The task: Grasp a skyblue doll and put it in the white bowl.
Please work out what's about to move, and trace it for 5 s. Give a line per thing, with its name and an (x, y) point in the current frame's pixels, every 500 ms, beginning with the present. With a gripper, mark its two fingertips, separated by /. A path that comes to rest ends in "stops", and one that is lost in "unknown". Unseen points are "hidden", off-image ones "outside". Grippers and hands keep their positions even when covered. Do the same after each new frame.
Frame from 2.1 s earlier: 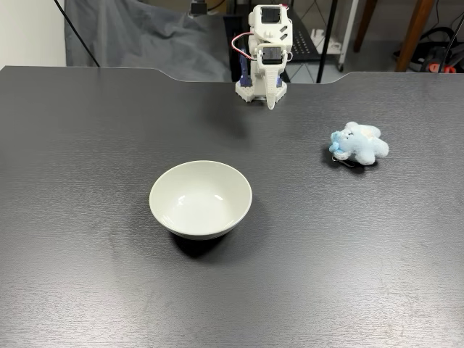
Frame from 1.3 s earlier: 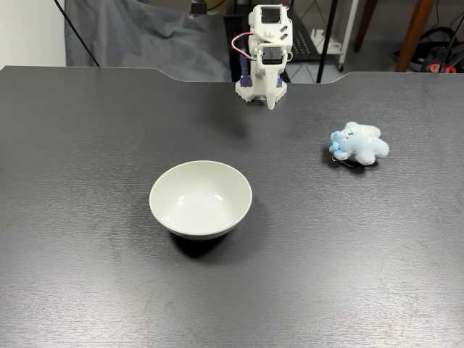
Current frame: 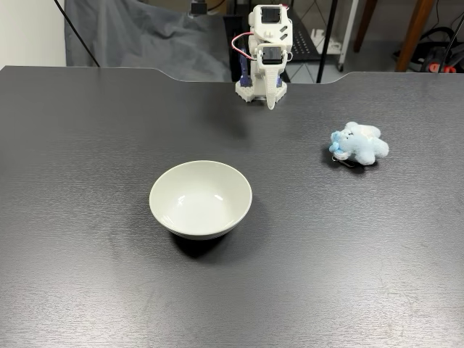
gripper: (270, 110)/(270, 110) (270, 110)/(270, 110) (270, 110)/(270, 110) (272, 105)/(272, 105) (281, 43)/(281, 43) (284, 13)/(284, 13) outside (303, 1)/(303, 1) (360, 15)/(360, 15) (367, 27)/(367, 27) (339, 64)/(340, 64)

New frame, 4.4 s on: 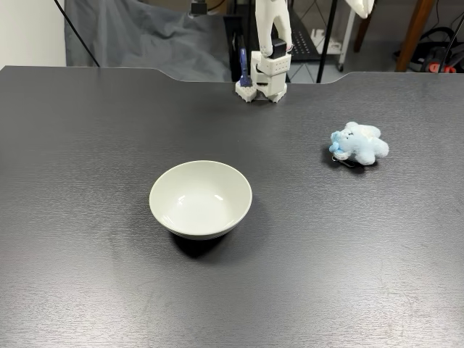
gripper: (368, 17)/(368, 17) (342, 63)/(343, 63) (337, 65)/(337, 65) (331, 67)/(332, 67) (330, 70)/(383, 65) (330, 71)/(385, 67) (324, 100)/(374, 108) (322, 119)/(369, 131) (329, 129)/(374, 140) (325, 133)/(369, 145) (330, 139)/(376, 149)

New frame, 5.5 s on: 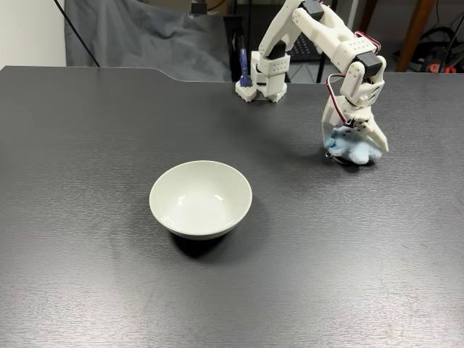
sky-blue plush doll: (353, 144) (349, 143) (355, 128) (356, 116) (307, 87) (237, 88) (197, 126) (195, 154) (211, 157) (210, 165) (205, 174)
gripper: (331, 146)/(377, 157) (332, 151)/(346, 155) (351, 141)/(352, 141) (340, 129)/(341, 129) (286, 94)/(287, 94) (207, 76)/(208, 76) (157, 119)/(158, 119) (160, 146)/(160, 146) (185, 154)/(185, 153) (184, 155)/(187, 154) (185, 156)/(192, 154)

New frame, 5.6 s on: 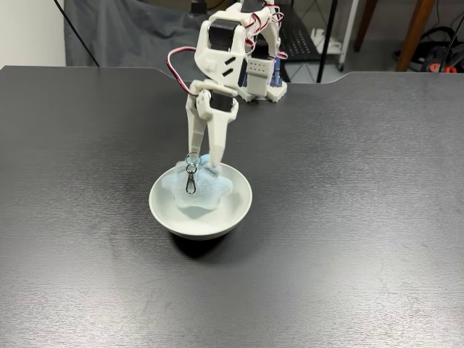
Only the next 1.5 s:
sky-blue plush doll: (198, 184) (202, 186) (208, 194) (208, 194)
gripper: (194, 162)/(210, 167) (198, 163)/(226, 174) (215, 152)/(254, 161) (224, 66)/(268, 66)

